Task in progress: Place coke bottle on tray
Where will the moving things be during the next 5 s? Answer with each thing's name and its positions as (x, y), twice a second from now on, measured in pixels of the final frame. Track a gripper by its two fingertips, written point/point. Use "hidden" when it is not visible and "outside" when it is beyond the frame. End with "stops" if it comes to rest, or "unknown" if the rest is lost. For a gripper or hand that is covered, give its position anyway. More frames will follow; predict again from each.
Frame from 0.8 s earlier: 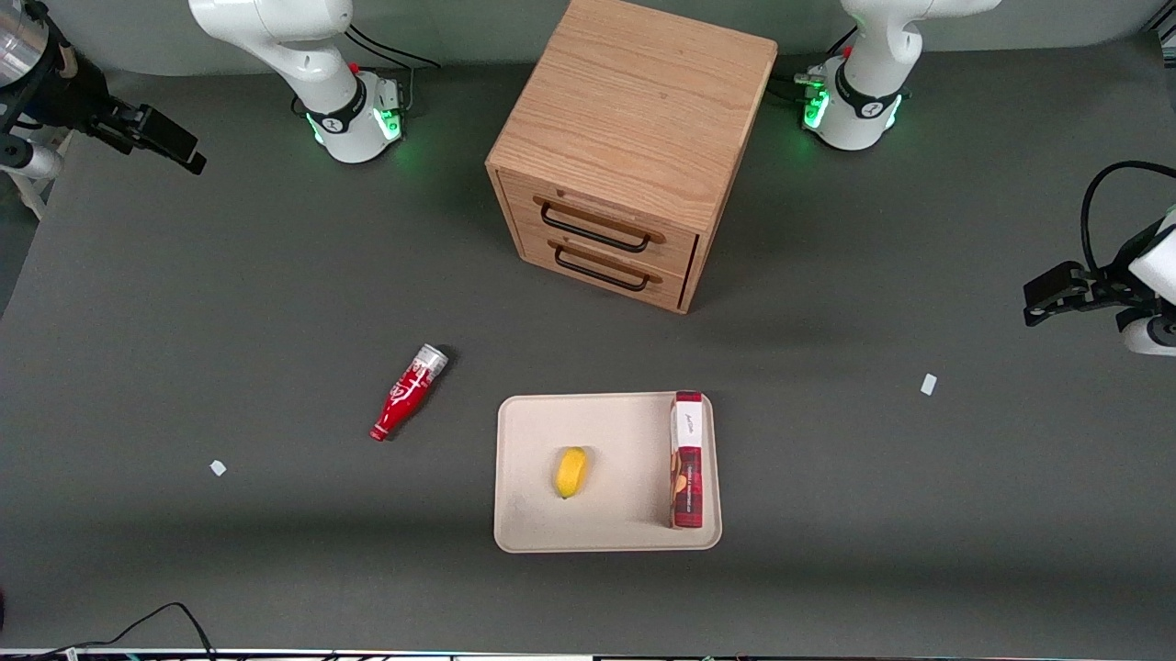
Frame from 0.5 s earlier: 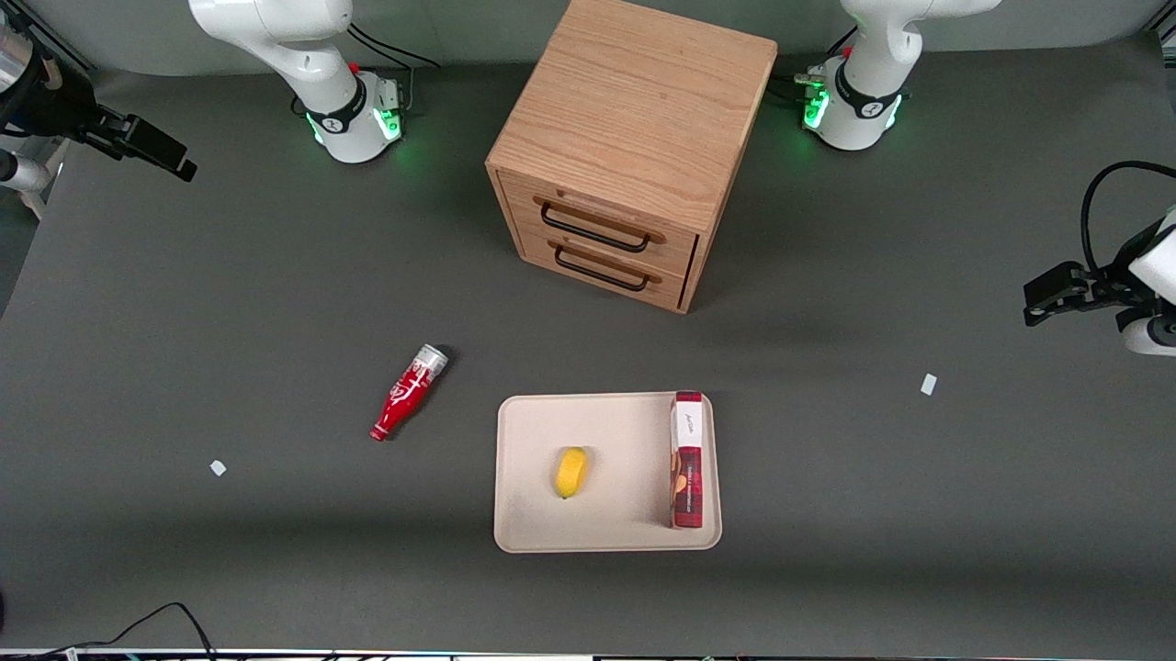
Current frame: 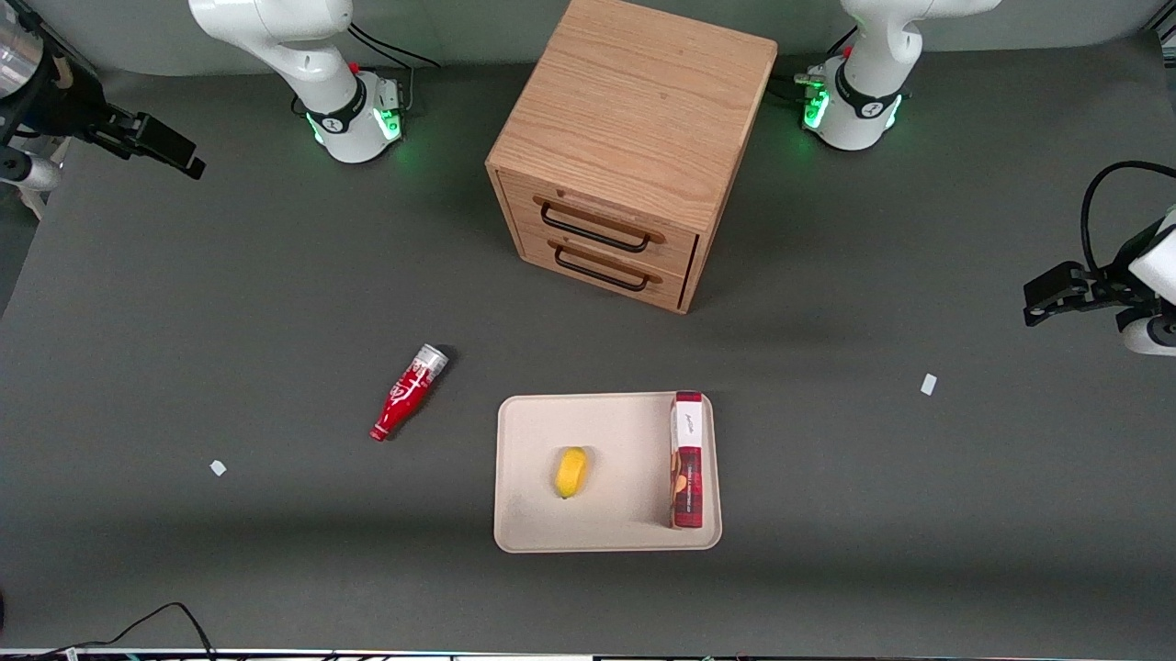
red coke bottle: (410, 391) (410, 391) (410, 391) (409, 392) (408, 393) (383, 392) (407, 408) (473, 443) (525, 468) (535, 468) (542, 470)
gripper: (134, 153)/(199, 171) (228, 257)/(289, 278) (344, 359)/(388, 389) (385, 375)/(420, 405) (403, 382)/(424, 398) (384, 385)/(409, 399) (372, 390)/(407, 397) (486, 459)/(514, 464) (520, 459)/(544, 467) (505, 459)/(546, 473) (441, 429)/(493, 443)

